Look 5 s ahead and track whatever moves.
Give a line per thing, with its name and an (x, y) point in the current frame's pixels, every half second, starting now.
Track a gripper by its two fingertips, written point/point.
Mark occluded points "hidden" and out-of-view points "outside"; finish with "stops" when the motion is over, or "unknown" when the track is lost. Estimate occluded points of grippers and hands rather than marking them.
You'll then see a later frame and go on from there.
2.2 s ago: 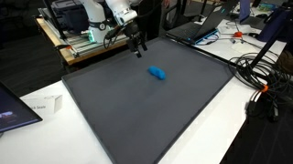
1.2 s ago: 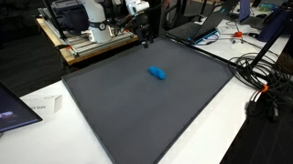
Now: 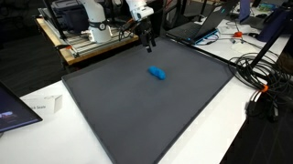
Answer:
gripper: (150, 52)/(154, 47) (150, 58)/(154, 52) (150, 64)/(154, 57) (152, 66)/(155, 58) (156, 65)/(158, 57) (158, 63)/(159, 55) (154, 67)/(156, 58) (154, 68)/(154, 60) (156, 69)/(153, 61) (154, 71)/(150, 63) (156, 72)/(151, 64)

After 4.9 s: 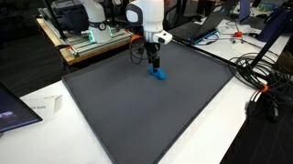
gripper: (155, 72)/(151, 64) (157, 74)/(151, 66) (155, 75)/(151, 69) (154, 74)/(153, 71) (154, 73)/(153, 71) (155, 73)/(151, 66) (157, 67)/(154, 59) (156, 57)/(159, 49) (156, 50)/(164, 45) (150, 48)/(162, 45) (151, 46)/(163, 44)

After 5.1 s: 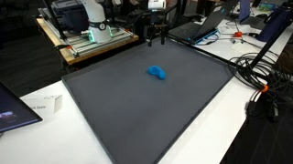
gripper: (151, 46)/(163, 44) (152, 44)/(164, 44) (154, 44)/(168, 45) (155, 47)/(169, 50) (155, 47)/(168, 53) (154, 47)/(167, 54) (156, 44)/(169, 52) (160, 42)/(172, 50) (162, 45)/(175, 53) (161, 48)/(175, 55) (161, 53)/(175, 57)

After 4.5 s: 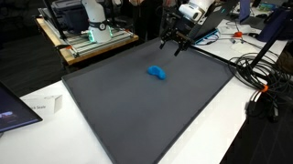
gripper: (161, 49)/(175, 55) (161, 53)/(175, 57) (160, 58)/(175, 59) (160, 60)/(174, 59) (159, 65)/(174, 61) (154, 73)/(169, 65) (151, 78)/(164, 68) (150, 82)/(161, 70) (146, 80)/(154, 67) (143, 78)/(150, 64) (142, 76)/(148, 63)

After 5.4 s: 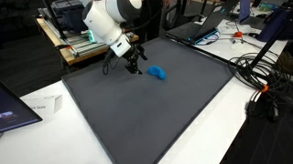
gripper: (141, 74)/(145, 61) (140, 69)/(145, 58) (142, 62)/(148, 54) (145, 56)/(150, 50) (145, 57)/(148, 52) (145, 58)/(147, 53) (146, 63)/(146, 57) (150, 68)/(147, 61) (158, 65)/(152, 58) (158, 65)/(151, 56) (154, 69)/(148, 60)

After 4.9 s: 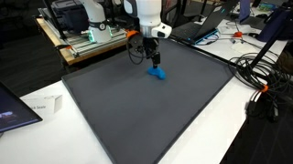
gripper: (155, 68)/(148, 59) (154, 71)/(147, 62) (154, 73)/(147, 65) (153, 74)/(149, 69) (152, 74)/(149, 70) (151, 73)/(149, 72) (150, 73)/(149, 72) (151, 74)/(148, 70) (156, 73)/(147, 65) (156, 67)/(149, 59) (151, 61)/(148, 55)

